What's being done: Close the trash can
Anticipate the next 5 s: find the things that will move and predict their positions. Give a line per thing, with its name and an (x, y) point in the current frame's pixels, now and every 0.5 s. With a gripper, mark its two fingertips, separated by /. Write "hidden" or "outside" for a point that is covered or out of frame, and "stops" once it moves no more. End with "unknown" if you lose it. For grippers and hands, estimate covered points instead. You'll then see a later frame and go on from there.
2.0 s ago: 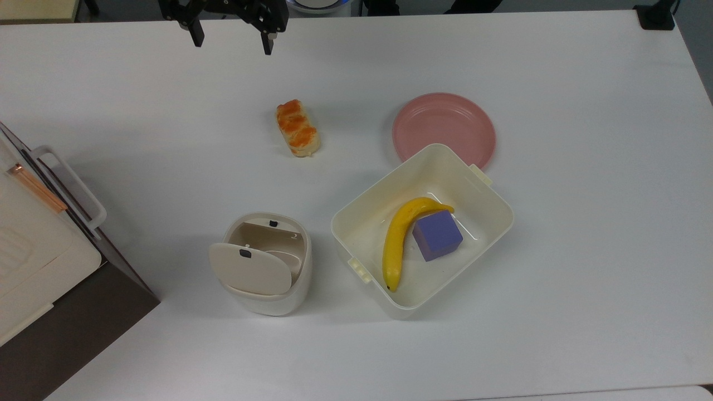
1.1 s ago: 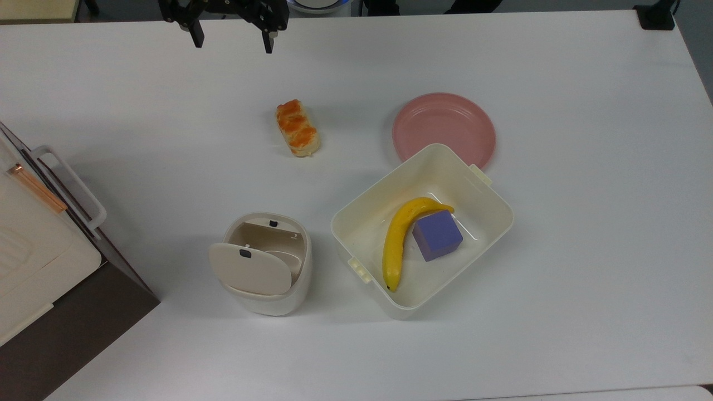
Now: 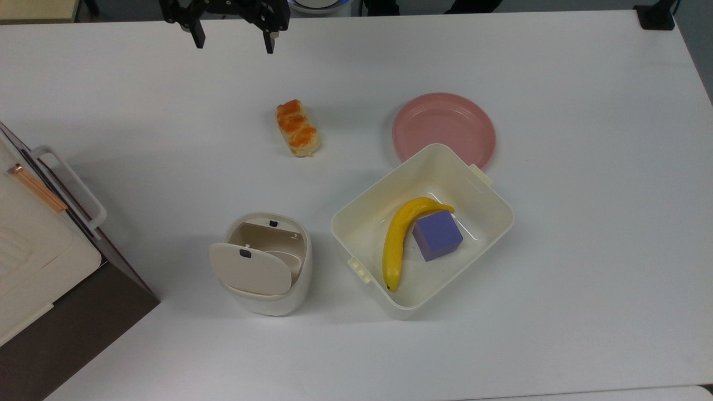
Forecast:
gripper: (206, 45)/(269, 50) (208, 47)/(271, 52) (208, 47)/(271, 51) (215, 51)/(265, 54) (237, 81)/(238, 81) (219, 144)/(220, 144) (208, 179)/(208, 179) (214, 222)/(214, 223) (221, 247)/(221, 248) (225, 252)/(225, 252) (230, 254)/(230, 254)

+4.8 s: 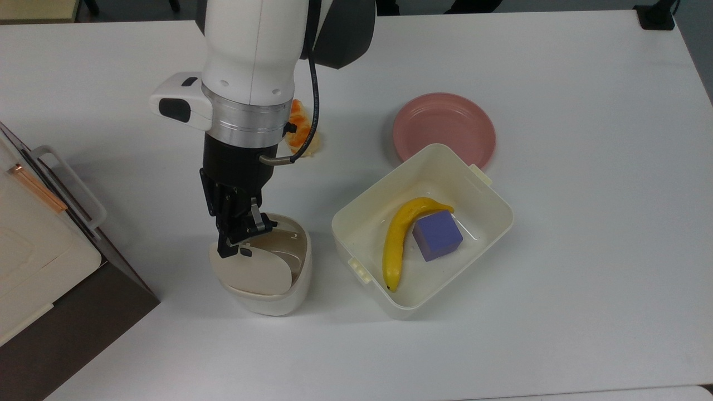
cream trash can: (263, 264) (264, 264) (265, 264) (265, 263) (265, 263) (265, 263) (266, 262) (267, 260) (272, 258) (278, 257) (278, 257)
gripper: (227, 253)/(228, 253) (236, 258)/(237, 259) (251, 261)/(252, 262) (260, 245)/(261, 246) (264, 238)/(265, 238) (269, 231)/(269, 231) (271, 230)/(271, 230) (273, 225)/(273, 226) (271, 223)/(272, 223) (250, 229)/(250, 230) (214, 192)/(215, 192)

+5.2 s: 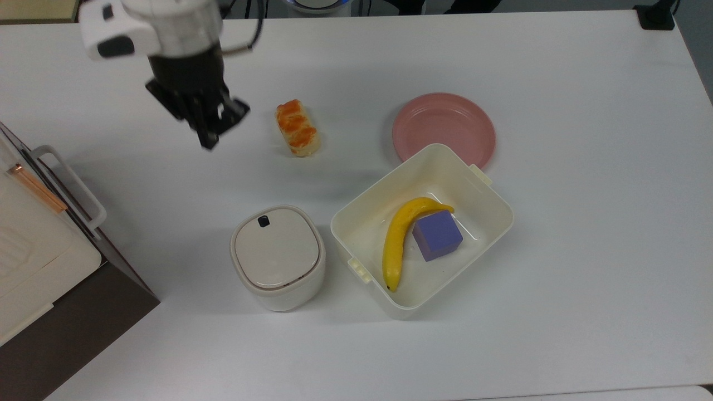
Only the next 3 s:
gripper: (211, 146)/(211, 147) (197, 83)/(197, 83) (210, 60)/(213, 60) (185, 48)/(237, 50) (199, 36)/(263, 37) (189, 36)/(254, 39) (202, 45)/(266, 48)

